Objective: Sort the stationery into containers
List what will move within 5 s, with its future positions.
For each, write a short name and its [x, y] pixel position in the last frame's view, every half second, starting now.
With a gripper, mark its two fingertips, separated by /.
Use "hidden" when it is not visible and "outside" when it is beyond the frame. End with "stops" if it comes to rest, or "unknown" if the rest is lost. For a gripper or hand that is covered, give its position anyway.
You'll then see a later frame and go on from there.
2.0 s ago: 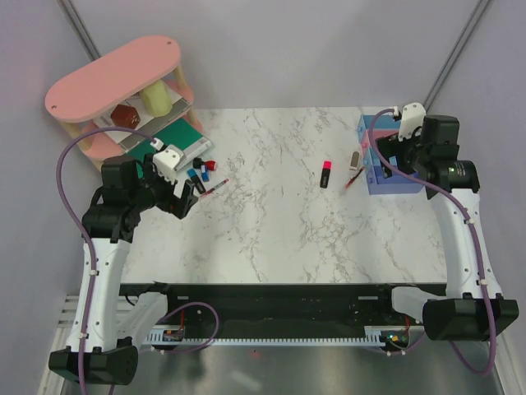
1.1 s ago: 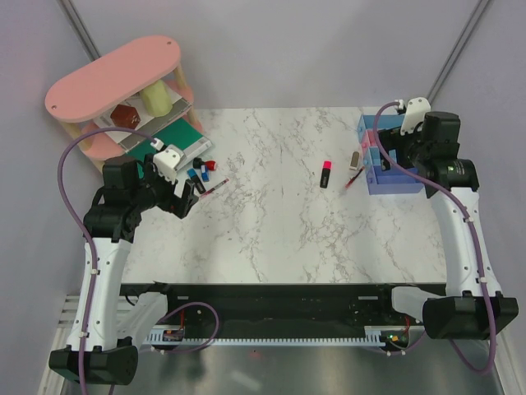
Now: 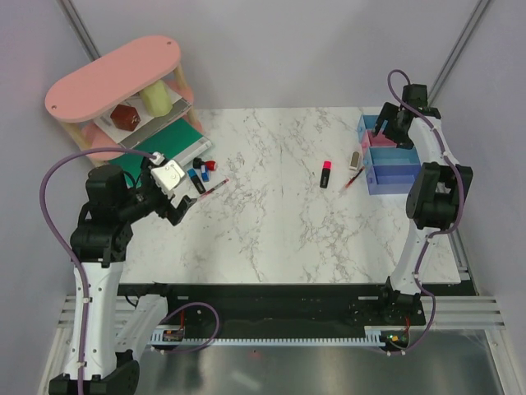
blue and pink four-compartment organizer: [391, 155] [391, 155] [388, 154] [382, 151] [369, 149] [350, 149] [318, 155] [296, 160] [292, 160] stops
black highlighter with pink cap: [325, 174] [325, 174] [325, 174] [325, 174] [325, 175] [322, 178] [311, 188] [304, 197] stops
orange-red pen: [353, 179] [353, 179] [351, 180] [347, 180] [342, 182] [336, 186] [328, 192] [324, 197] stops
small beige stapler: [355, 160] [355, 160] [354, 160] [349, 159] [338, 160] [325, 165] [306, 177] [290, 185] stops
robot's left gripper: [173, 171]/[196, 197] [174, 168]/[196, 194] [174, 168]/[195, 194] [172, 166]/[195, 192] [172, 164]/[195, 191] [172, 169]/[194, 195] [167, 170]/[191, 196] [164, 172]/[190, 197] [176, 178]/[198, 203] [209, 155]/[224, 179] [218, 154]/[234, 174]
robot's right gripper: [374, 136]/[396, 145] [369, 132]/[390, 142] [345, 132]/[366, 138] [330, 136]/[351, 135] [315, 150]/[332, 137] [304, 168]/[315, 151] [285, 186]/[291, 166] [270, 197]/[272, 176] [273, 168]/[284, 146] [329, 154]/[352, 140] [350, 165]/[374, 154]

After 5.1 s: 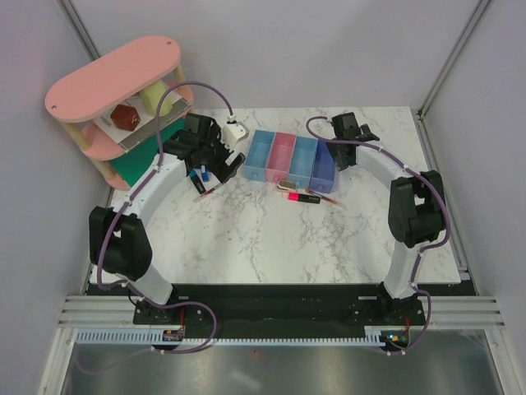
blue and pink four-compartment organizer: [292, 160] [289, 160] [280, 158] stops
orange-red pen: [325, 198] [325, 198] [325, 198] [325, 198] [325, 198] [325, 198] [325, 198] [325, 198] [328, 204] [311, 154] [310, 139]
robot's left gripper: [219, 154]/[235, 174] [223, 158]/[238, 176] [225, 165]/[241, 183] [225, 172]/[240, 190] [219, 163]/[236, 182] [209, 165]/[227, 186] [198, 178]/[216, 201] [194, 182]/[211, 207] [194, 179]/[211, 204] [194, 183]/[210, 208] [198, 188]/[211, 216]
robot's right gripper: [349, 165]/[372, 154] [341, 156]/[363, 146] [332, 147]/[354, 137] [332, 155]/[354, 142] [338, 178]/[356, 161] [336, 206]/[348, 188] [332, 210]/[340, 197] [334, 204]/[334, 204] [339, 215]/[339, 215] [318, 169]/[318, 169] [310, 150]/[310, 150]

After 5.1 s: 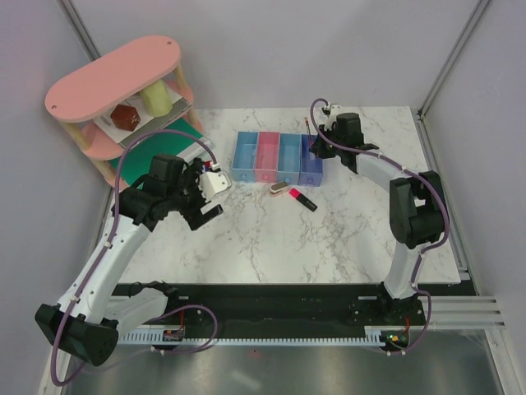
black highlighter with pink cap: [303, 200] [303, 200] [303, 200] [303, 200] [303, 200] [303, 200] [304, 200] [304, 199] [305, 202] [297, 179] [283, 141]
orange-red pen: [310, 137] [310, 145] [305, 156] [307, 159] [307, 159] [307, 159] hidden hidden hidden hidden [307, 159]
robot's left gripper: [199, 189]/[212, 216] [205, 190]/[217, 217] [220, 188]/[229, 215] [245, 177]/[256, 201] [226, 170]/[242, 193] [204, 174]/[222, 198] [201, 181]/[218, 206] [200, 183]/[216, 208] [198, 183]/[214, 208] [198, 190]/[213, 215] [190, 188]/[207, 211]
robot's right gripper: [312, 149]/[312, 149] [316, 152]/[316, 152] [314, 153]/[322, 151] [310, 171]/[315, 167] [303, 214]/[308, 209] [300, 211]/[304, 205] [299, 208]/[304, 198] [300, 206]/[305, 193] [303, 205]/[304, 201] [288, 177]/[291, 174] [276, 135]/[280, 134]

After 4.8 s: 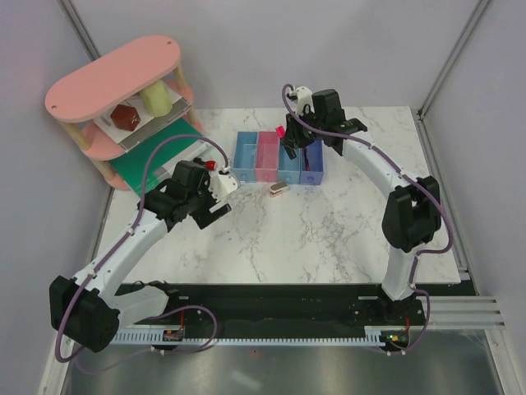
black highlighter with pink cap: [286, 142] [280, 139] [283, 148] [286, 146] [288, 155] stops
robot's left gripper: [196, 190]/[211, 214] [182, 181]/[201, 201] [178, 186]/[199, 201] [177, 179]/[199, 191] [180, 180]/[203, 189] [181, 178]/[204, 186] [184, 179]/[207, 186] [184, 179]/[207, 185] [186, 179]/[205, 185] [189, 183]/[196, 185] [184, 189]/[184, 189]

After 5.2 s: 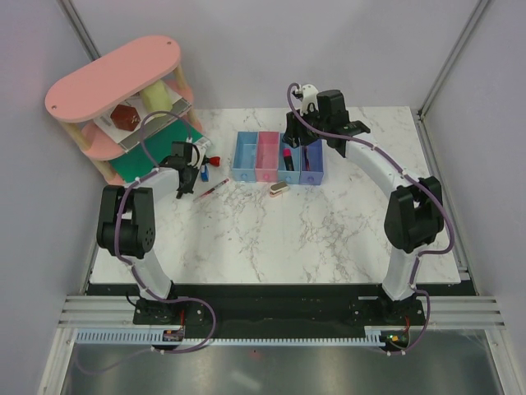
black highlighter with blue cap: [185, 185] [185, 189] [185, 185] [200, 162] [269, 149] [286, 142] [293, 161] stops
robot's left gripper: [183, 190]/[183, 190] [180, 193]/[186, 195] [182, 192]/[182, 192] [200, 167]/[200, 167] [267, 152]/[267, 152] [286, 147]/[286, 147] [286, 156]/[294, 155] [265, 151]/[276, 159] [203, 189]/[218, 202] [196, 197]/[210, 209] [197, 198]/[204, 204]
robot's right gripper: [283, 140]/[295, 134] [283, 140]/[295, 134] [283, 141]/[295, 135] [292, 153]/[308, 145] [322, 160]/[344, 151] [332, 159]/[355, 149] [334, 162]/[357, 153] [335, 159]/[358, 149] [336, 160]/[358, 148] [335, 162]/[358, 150] [330, 175]/[351, 164]

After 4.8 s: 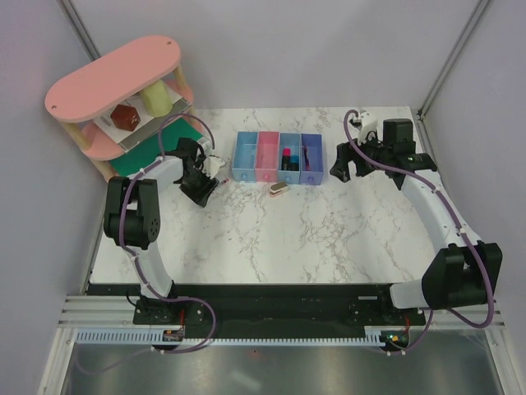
red pen with clear barrel: [213, 189] [222, 194] [236, 194] [284, 162] [310, 136] [314, 144] [310, 160] stops
robot's left gripper: [196, 198]/[205, 206] [203, 201]/[203, 201] [222, 201]/[222, 201] [284, 164]/[284, 164] [304, 152]/[304, 152] [309, 157]/[309, 157] [306, 156]/[313, 157] [289, 141]/[297, 145] [228, 141]/[239, 148] [204, 159]/[215, 166] [199, 171]/[211, 178]
robot's right gripper: [331, 172]/[352, 161] [330, 175]/[351, 165] [334, 171]/[356, 162] [360, 164]/[386, 161] [365, 168]/[392, 166] [365, 167]/[392, 166] [365, 167]/[392, 165] [358, 167]/[383, 166] [328, 154]/[351, 149] [319, 158]/[341, 152] [319, 163]/[341, 157]

